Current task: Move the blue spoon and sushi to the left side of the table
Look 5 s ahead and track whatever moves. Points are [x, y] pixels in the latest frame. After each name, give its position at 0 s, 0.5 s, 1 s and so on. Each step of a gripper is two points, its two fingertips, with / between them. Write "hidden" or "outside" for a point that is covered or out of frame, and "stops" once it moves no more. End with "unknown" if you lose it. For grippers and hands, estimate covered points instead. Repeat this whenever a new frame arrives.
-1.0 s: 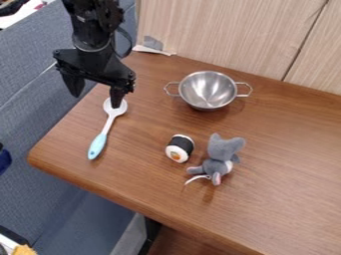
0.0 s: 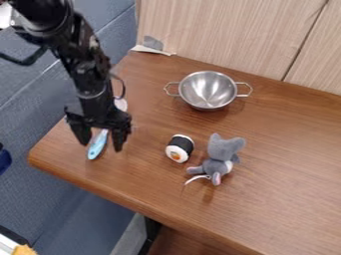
white spoon with blue handle: [108, 128] [110, 128] [115, 129] [114, 129] [113, 128] [128, 143] [155, 168] [178, 186] [185, 176] [177, 163] [159, 148]
black robot gripper: [85, 144]/[118, 150] [94, 144]/[119, 150] [101, 145]/[113, 148] [97, 146]/[112, 149] [94, 147]/[110, 150] [109, 162]/[125, 166] [135, 185]/[151, 191] [158, 202]/[173, 208] [166, 191]/[182, 196] [160, 178]/[175, 182] [142, 163]/[157, 167]

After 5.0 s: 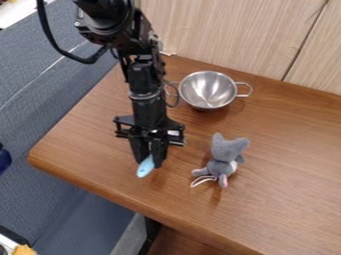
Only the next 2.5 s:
white spoon with blue handle: [159, 148] [143, 136] [127, 117] [129, 123] [132, 132] [134, 136]
black robot gripper: [142, 163]/[157, 167] [126, 150]/[142, 153] [110, 132]/[126, 133] [112, 139]/[128, 140] [117, 148]/[133, 150] [115, 152]/[143, 157]

